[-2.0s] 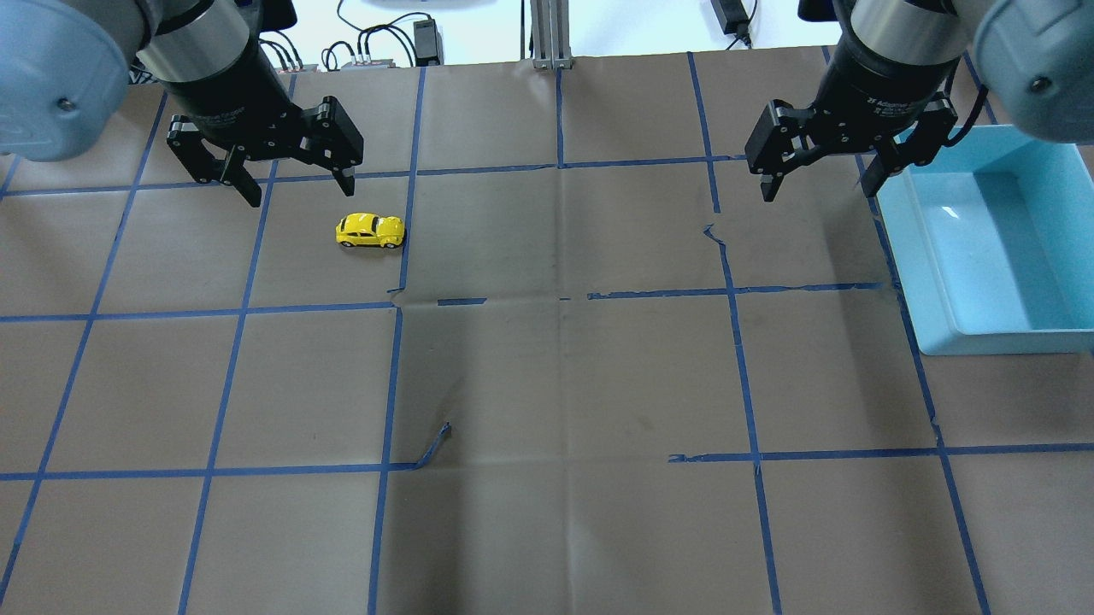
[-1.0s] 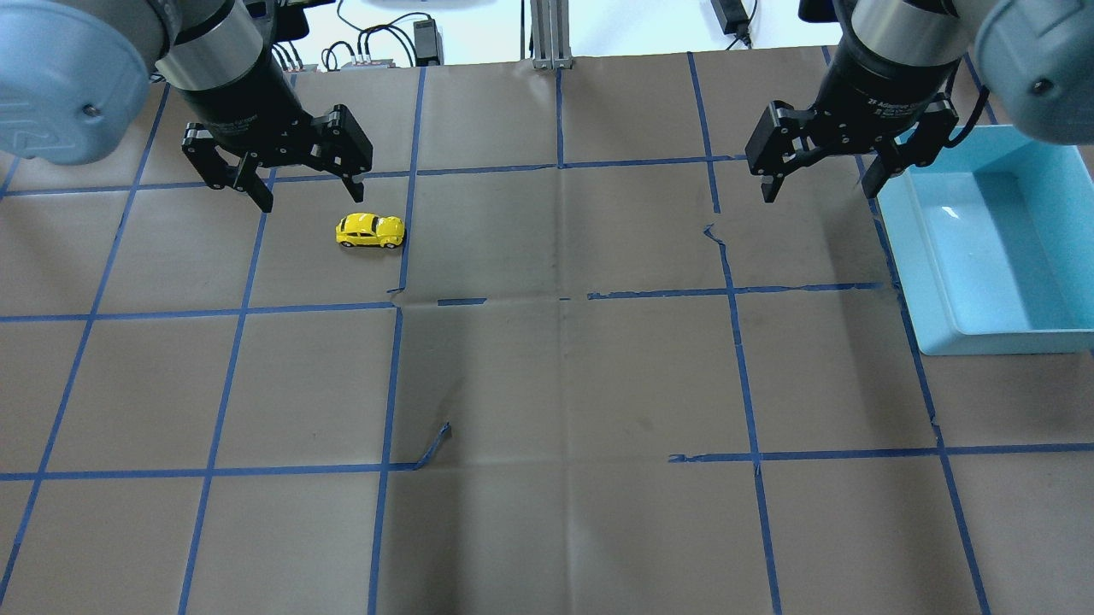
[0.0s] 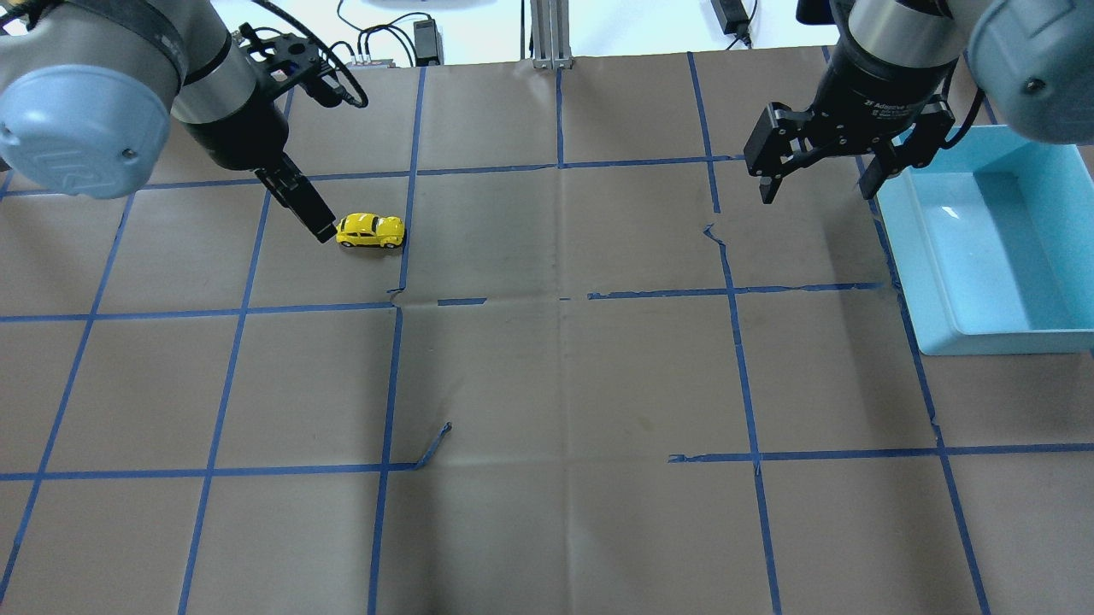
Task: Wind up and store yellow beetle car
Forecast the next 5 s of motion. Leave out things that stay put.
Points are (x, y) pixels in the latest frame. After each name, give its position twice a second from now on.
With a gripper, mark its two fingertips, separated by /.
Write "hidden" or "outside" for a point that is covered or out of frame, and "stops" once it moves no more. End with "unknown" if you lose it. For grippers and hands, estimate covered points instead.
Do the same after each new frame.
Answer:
robot's left gripper: (288, 189)/(330, 231) (320, 173)/(335, 225) (353, 166)/(352, 216) (369, 191)/(364, 237) (370, 201)/(366, 246) (372, 212)/(368, 241) (370, 210)/(368, 229) (380, 218)/(379, 237) stops

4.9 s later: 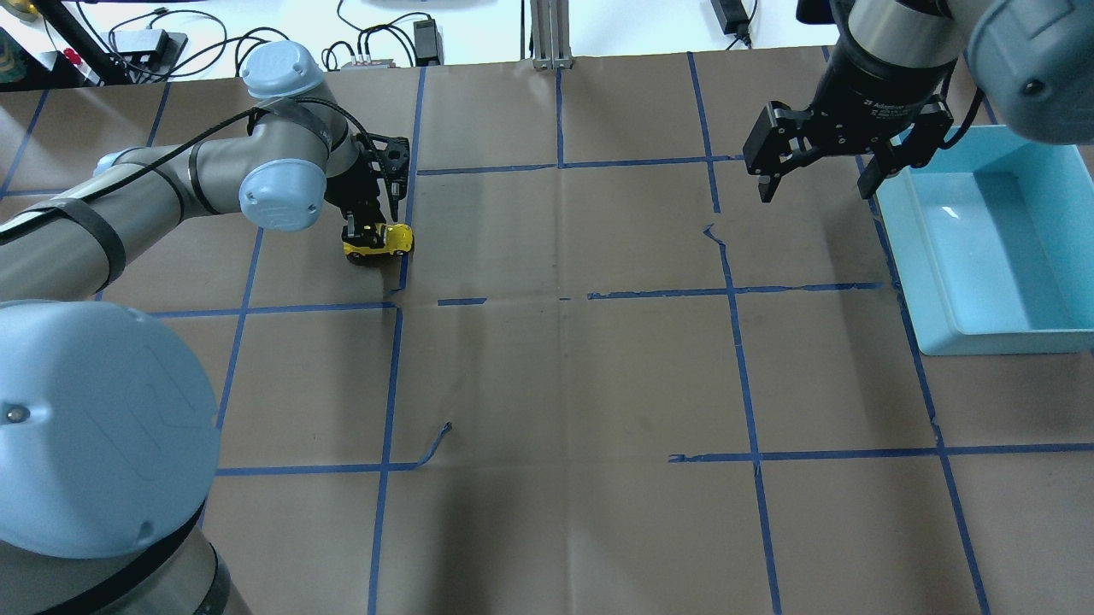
yellow beetle toy car: (378, 241) (370, 239) (363, 239) (355, 239) (347, 239) (341, 239) (331, 239) (328, 241) (321, 241) (313, 241) (305, 242)
robot's left gripper: (379, 224)/(378, 243) (373, 222)/(372, 241) (366, 222)/(364, 241) (359, 222)/(357, 241) (347, 222)/(345, 241) (341, 222)/(339, 241) (332, 223)/(330, 242) (330, 224)/(327, 243) (323, 225)/(320, 244) (314, 226)/(312, 245) (308, 226)/(305, 245)

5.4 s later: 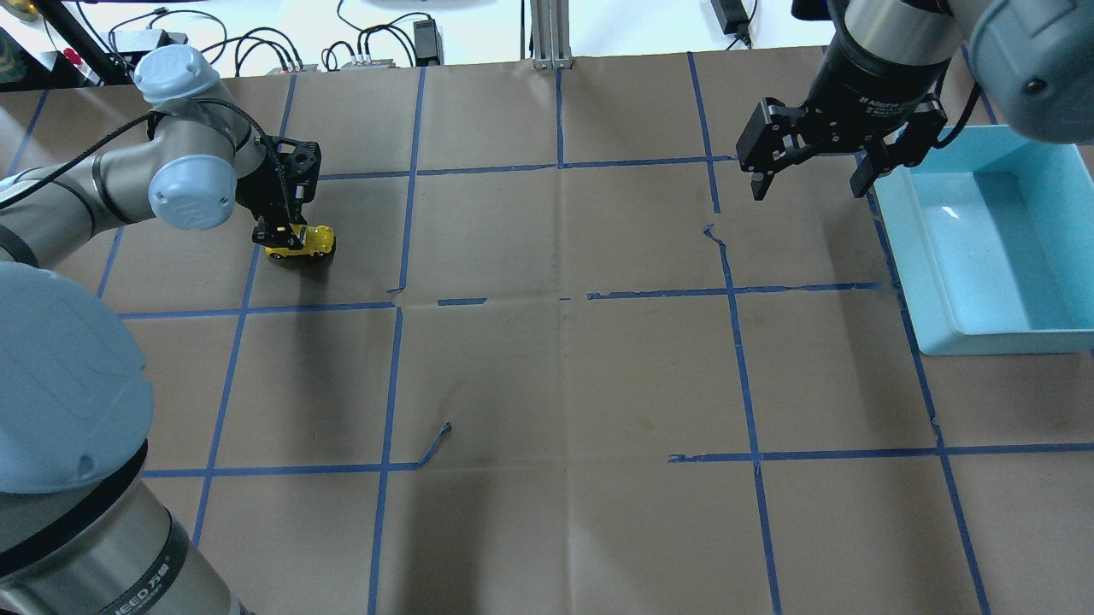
yellow beetle toy car: (299, 243) (293, 243) (282, 244) (278, 244) (277, 244) (273, 245) (269, 246) (279, 246) (304, 246) (373, 245) (589, 241)
robot's left gripper: (301, 227)/(298, 246) (296, 228)/(292, 247) (282, 229)/(278, 248) (280, 230)/(276, 249) (279, 230)/(275, 249) (279, 230)/(275, 249) (276, 231)/(272, 250) (268, 232)/(263, 251) (267, 229)/(262, 253) (268, 196)/(262, 244) (304, 179)/(336, 221)

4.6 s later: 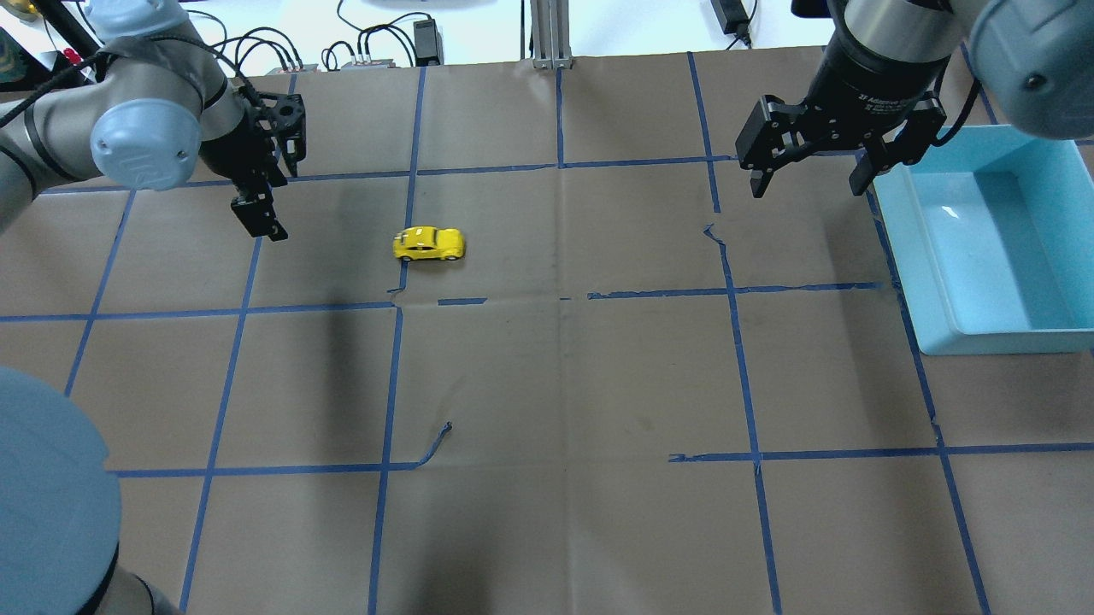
yellow beetle toy car: (429, 244) (649, 239) (833, 226) (837, 225) stops
robot's left gripper: (280, 189)/(281, 237) (304, 179)/(352, 213) (290, 173)/(365, 171) (281, 171)/(358, 162) stops
robot's right gripper: (760, 190)/(850, 189) (760, 189)/(850, 188) (759, 191)/(850, 190) (759, 191)/(849, 190) (754, 198)/(837, 185) (732, 188)/(787, 155) (760, 205)/(781, 154) (854, 212)/(851, 157) (860, 219)/(849, 165) (856, 232)/(843, 181) (859, 240)/(842, 191)

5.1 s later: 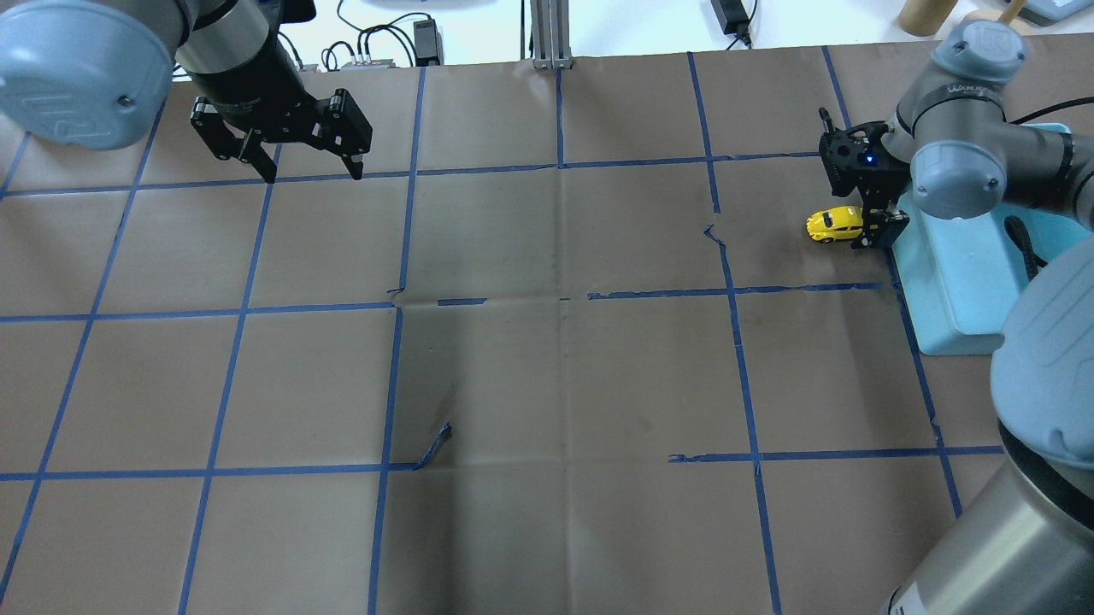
yellow beetle toy car: (844, 224) (844, 224) (848, 218) (861, 194) (899, 176) (980, 176) (1008, 200) (1002, 224) (992, 237) (982, 251) (979, 255)
robot's right gripper: (858, 242)/(841, 193) (855, 247)/(840, 200) (851, 233)/(844, 209) (861, 207)/(859, 181) (886, 181)/(896, 153) (966, 173)/(993, 154) (1002, 195)/(1037, 191) (984, 220)/(1018, 221) (976, 240)/(1008, 240) (969, 240)/(1005, 239) (988, 213)/(1059, 212)

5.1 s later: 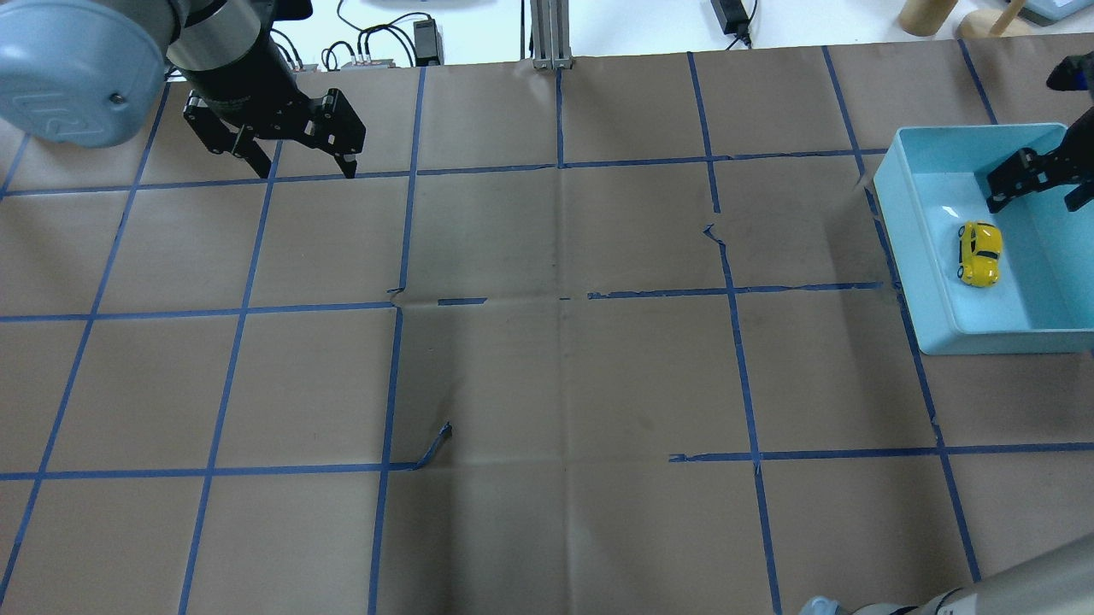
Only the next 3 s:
robot's right gripper: (996, 204)/(1068, 203) (1003, 128)/outside (859, 126)/(954, 131) (771, 148)/(861, 156) (761, 153)/(848, 161) (762, 147)/(850, 155) (764, 145)/(851, 152)

